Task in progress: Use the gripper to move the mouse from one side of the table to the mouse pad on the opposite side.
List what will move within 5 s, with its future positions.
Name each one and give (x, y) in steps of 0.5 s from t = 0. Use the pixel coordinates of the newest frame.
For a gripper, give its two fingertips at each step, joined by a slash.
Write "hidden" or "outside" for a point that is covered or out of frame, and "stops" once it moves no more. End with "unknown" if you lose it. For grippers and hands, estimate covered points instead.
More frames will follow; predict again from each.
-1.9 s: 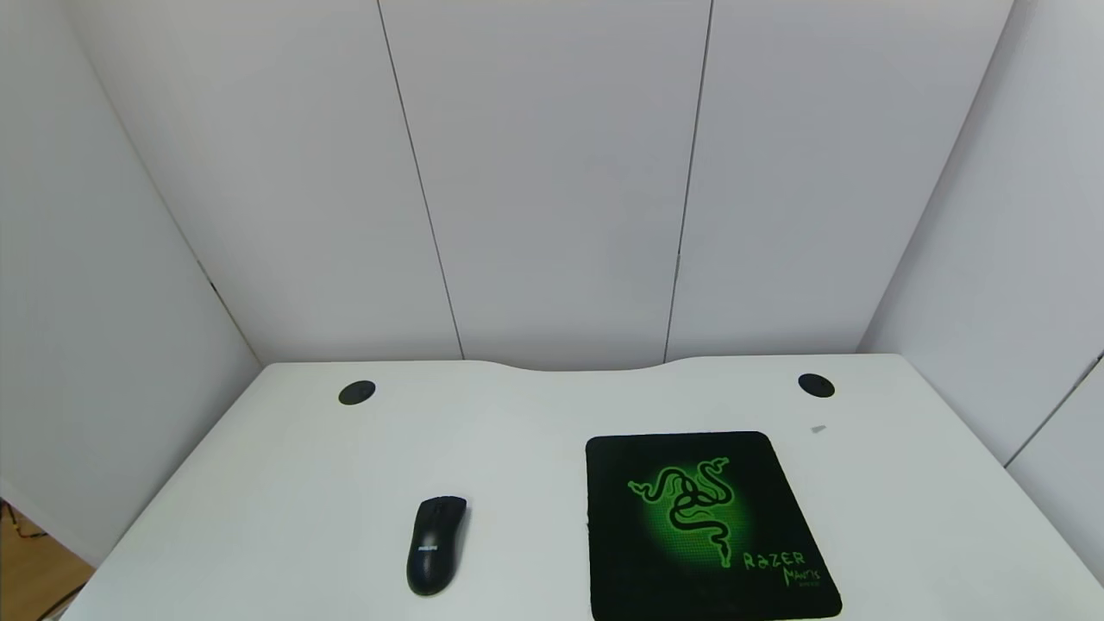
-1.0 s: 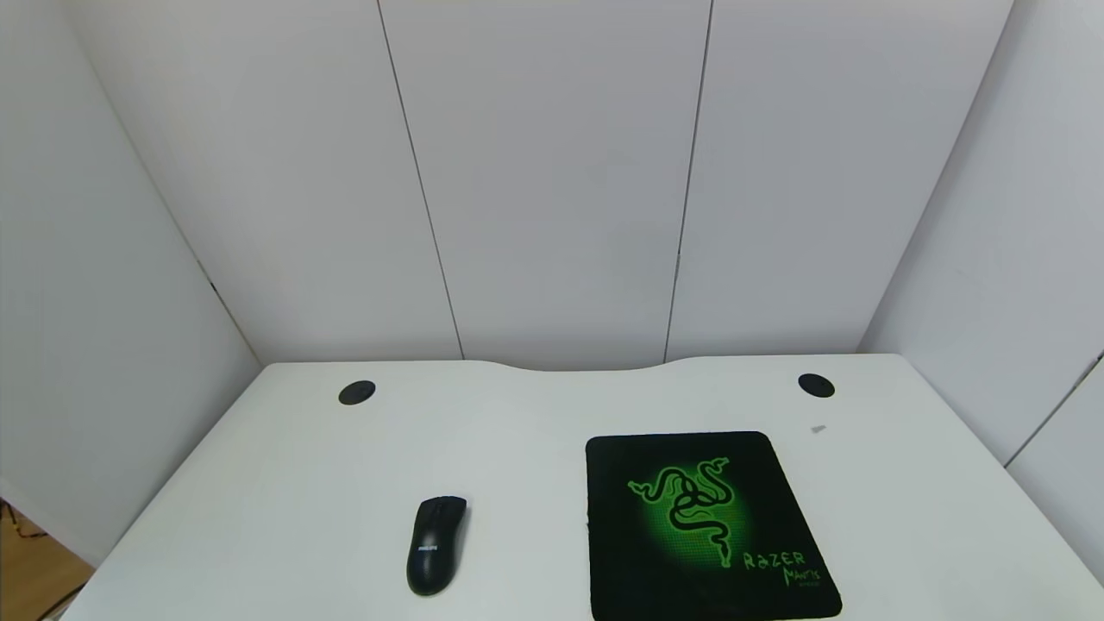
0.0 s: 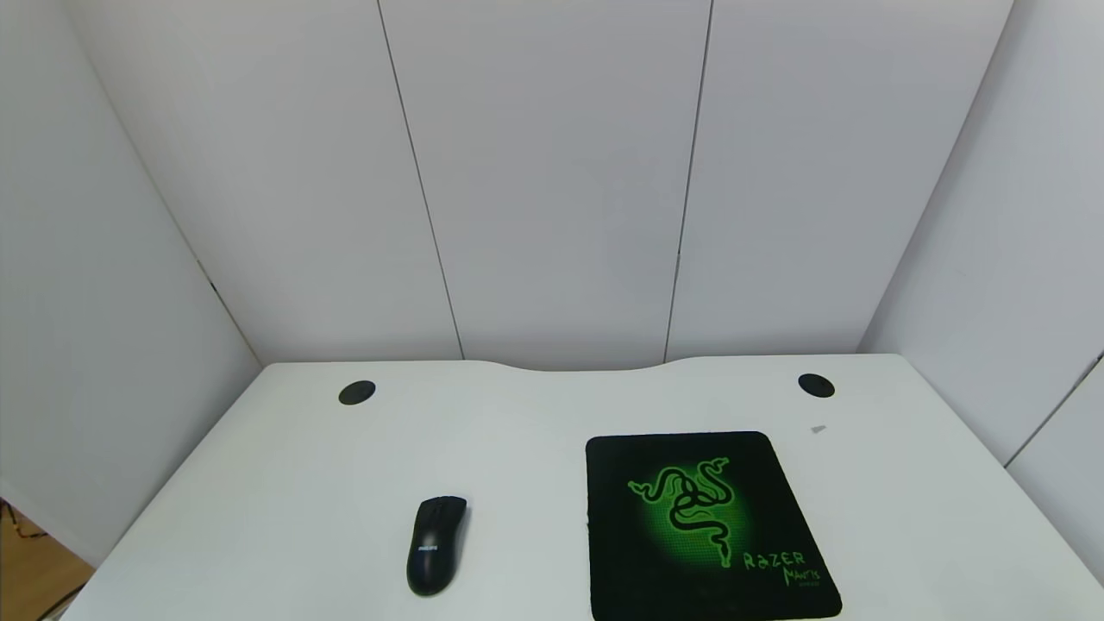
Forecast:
robot's left gripper: outside outside/(44, 579) (26, 495)/(157, 508) (182, 469)/(296, 467) (294, 486)/(394, 481) (345, 501)/(434, 502) (372, 515)/(454, 515) (387, 529)/(467, 525) (397, 535)/(458, 532) (407, 535)/(448, 532) (409, 534)/(449, 532)

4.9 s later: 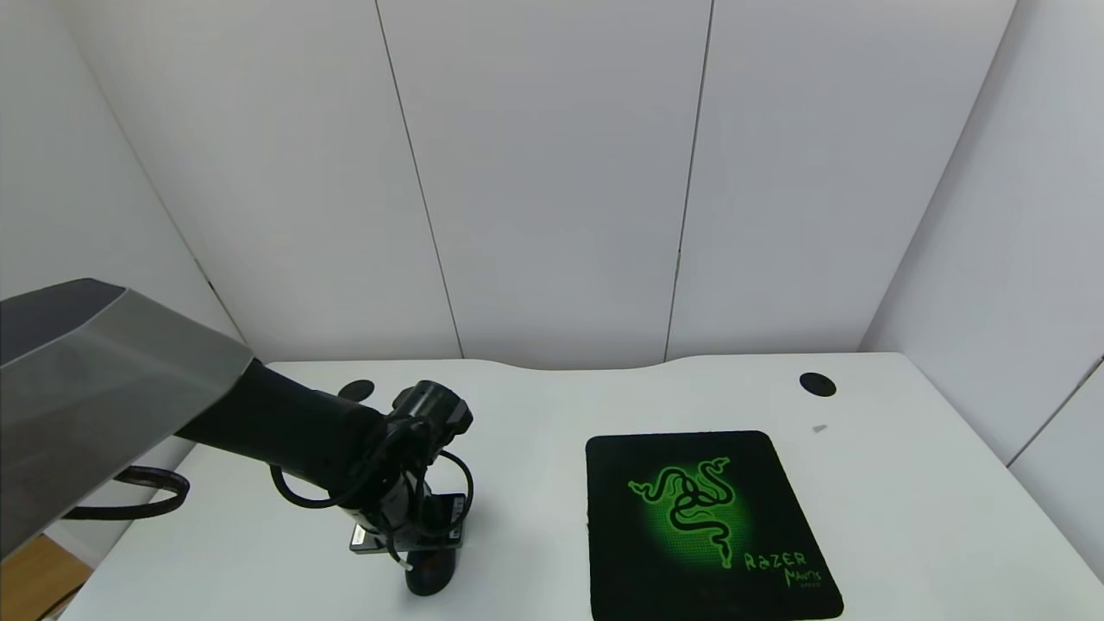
black computer mouse: (436, 545) (430, 531) (454, 499) (515, 491) (568, 503) (616, 524) (649, 533) (667, 539) stops
robot's left gripper: (408, 535)/(449, 533) (401, 519)/(443, 515) (412, 486)/(458, 479) (489, 478)/(535, 468) (546, 490)/(591, 483) (599, 511)/(643, 506) (634, 516)/(677, 508) (654, 524)/(694, 517) (655, 530)/(694, 523) (652, 532)/(691, 526) (648, 534)/(687, 529)

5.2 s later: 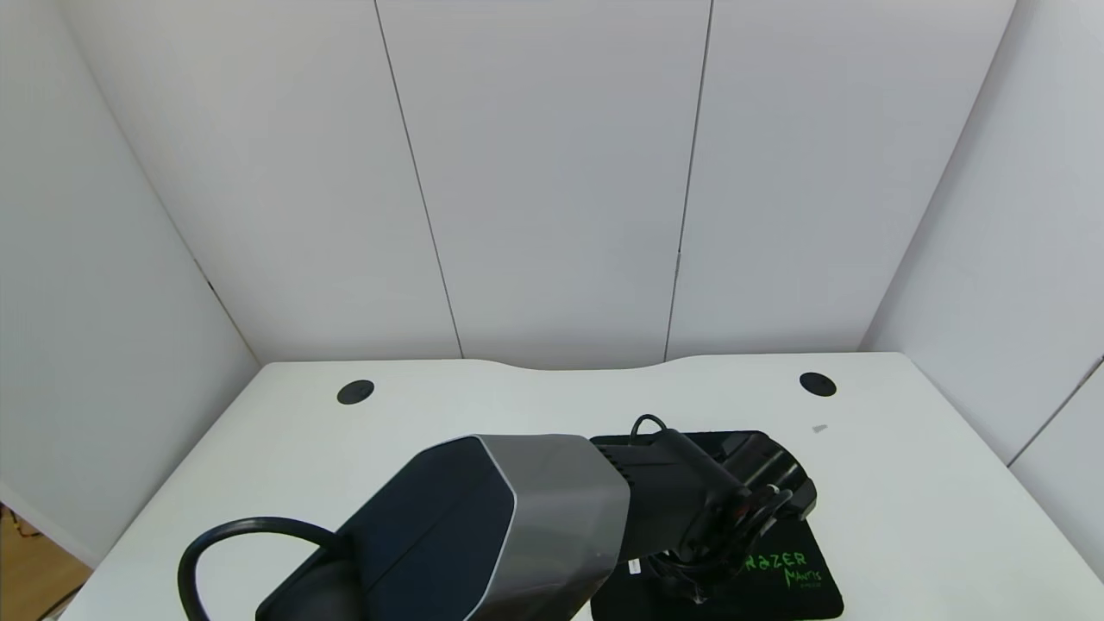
robot's left gripper: (642, 536)/(693, 529) (636, 538)/(704, 528) (629, 526)/(704, 516) (581, 457)/(655, 439) (457, 378)/(523, 349) (336, 351)/(408, 318) (252, 348)/(335, 324) (156, 355)/(253, 336) (72, 383)/(183, 378) outside/(26, 446) outside

